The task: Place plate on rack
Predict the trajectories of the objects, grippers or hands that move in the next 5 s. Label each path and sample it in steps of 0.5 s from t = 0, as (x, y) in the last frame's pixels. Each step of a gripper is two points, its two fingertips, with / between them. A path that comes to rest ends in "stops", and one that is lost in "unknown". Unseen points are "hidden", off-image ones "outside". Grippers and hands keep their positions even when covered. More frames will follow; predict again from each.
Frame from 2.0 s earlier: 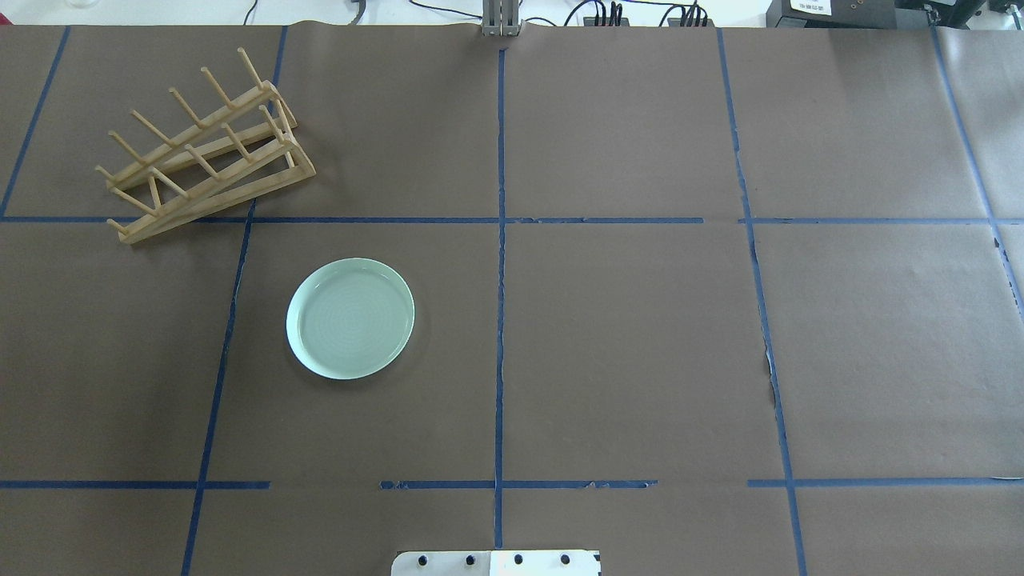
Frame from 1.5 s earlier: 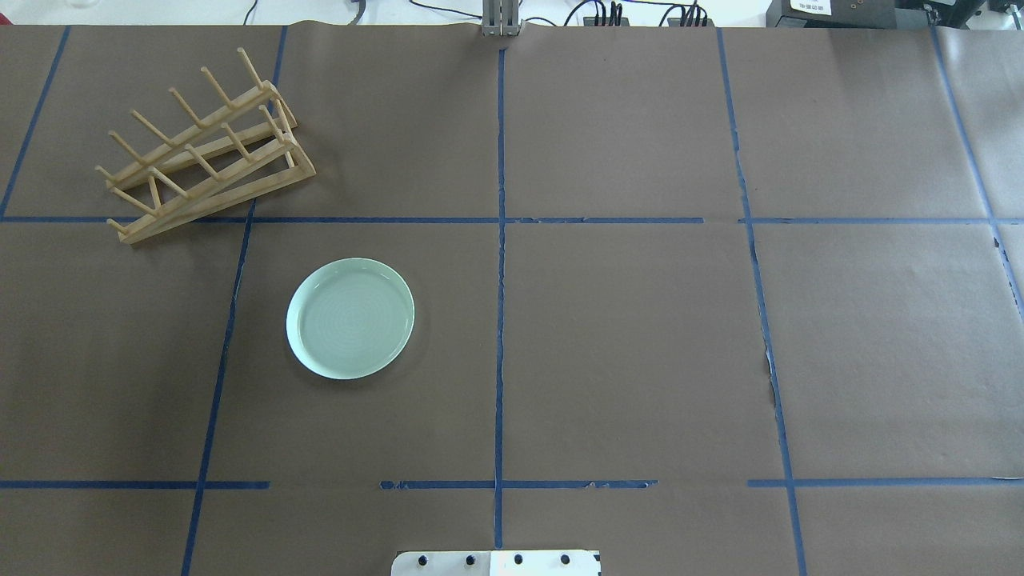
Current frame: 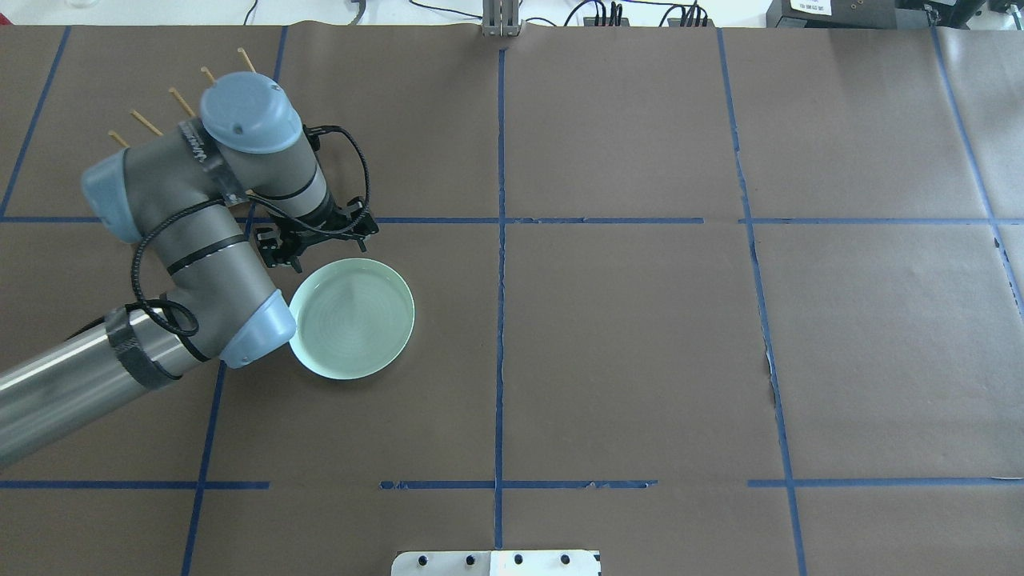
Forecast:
pale green plate: (350, 318) (350, 318) (347, 317) (344, 316) (341, 315) (346, 305) (321, 205) (289, 86) (257, 48) (224, 18) (213, 20)
robot's left gripper: (299, 265)/(358, 246) (354, 287)/(411, 271) (369, 299)/(420, 284) (371, 304)/(415, 291) (390, 301)/(399, 298) (401, 289)/(403, 288) (389, 180)/(390, 179) (324, 31)/(326, 30) outside outside outside

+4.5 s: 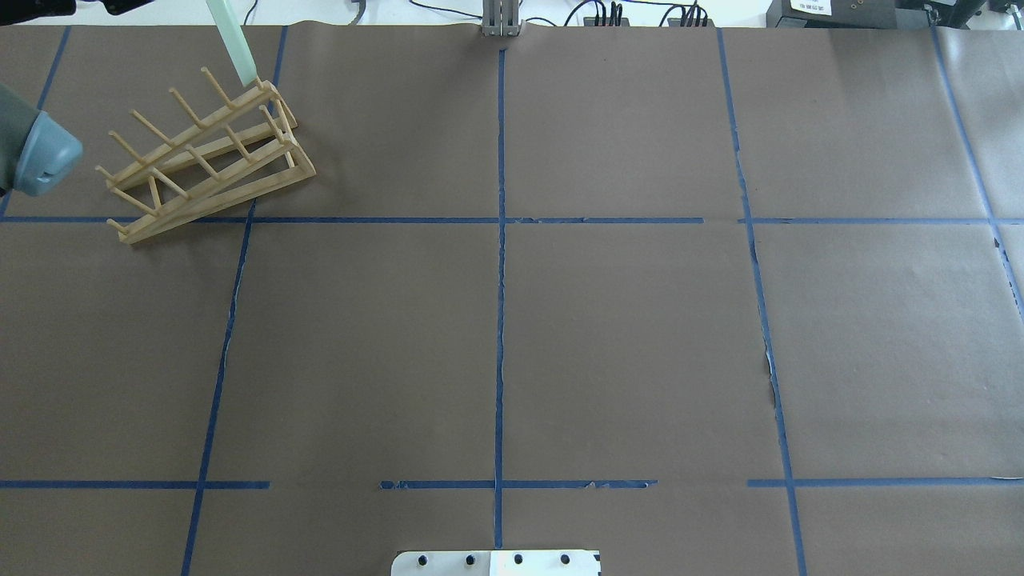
pale green plate: (224, 18) (213, 20) (203, 23) (206, 29) (217, 43) (228, 58) (233, 71) (235, 81) (235, 84) stops
robot's left gripper: outside outside outside outside (208, 5)/(208, 3) (224, 29)/(225, 28) (229, 43)/(230, 42) (234, 53)/(234, 52) (233, 56)/(234, 55) (231, 61)/(237, 51) (216, 63)/(233, 29)

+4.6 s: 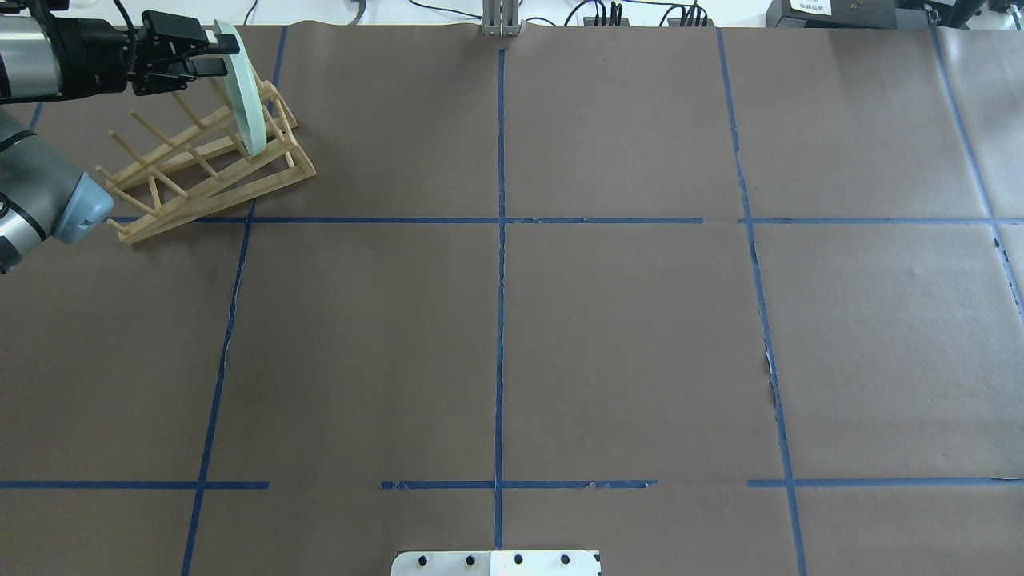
robot's left gripper: (229, 62)/(237, 47) (213, 53)/(229, 17) (135, 49)/(155, 18) outside/(24, 61) outside outside outside outside outside outside outside

